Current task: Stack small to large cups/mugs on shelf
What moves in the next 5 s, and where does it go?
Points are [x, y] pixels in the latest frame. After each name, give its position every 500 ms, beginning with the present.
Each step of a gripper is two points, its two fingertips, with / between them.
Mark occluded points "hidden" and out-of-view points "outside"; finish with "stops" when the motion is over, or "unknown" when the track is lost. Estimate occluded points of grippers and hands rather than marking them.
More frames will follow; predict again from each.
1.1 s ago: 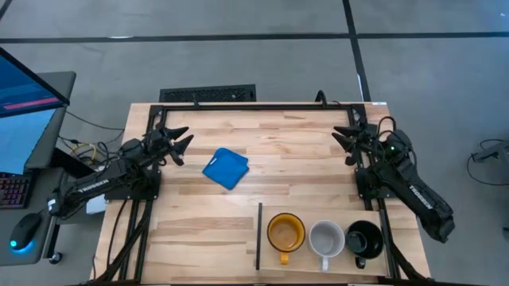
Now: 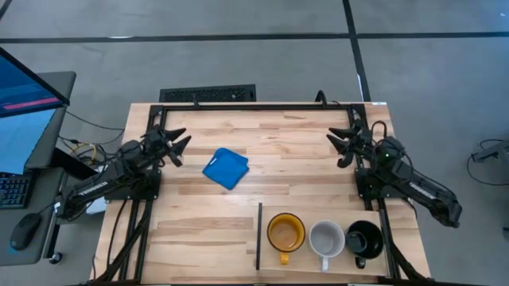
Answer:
robot's left gripper: [187, 129]/[191, 136] [186, 128]/[191, 135] [188, 133]/[193, 139] [188, 131]/[193, 139] [191, 137]/[195, 144] stops

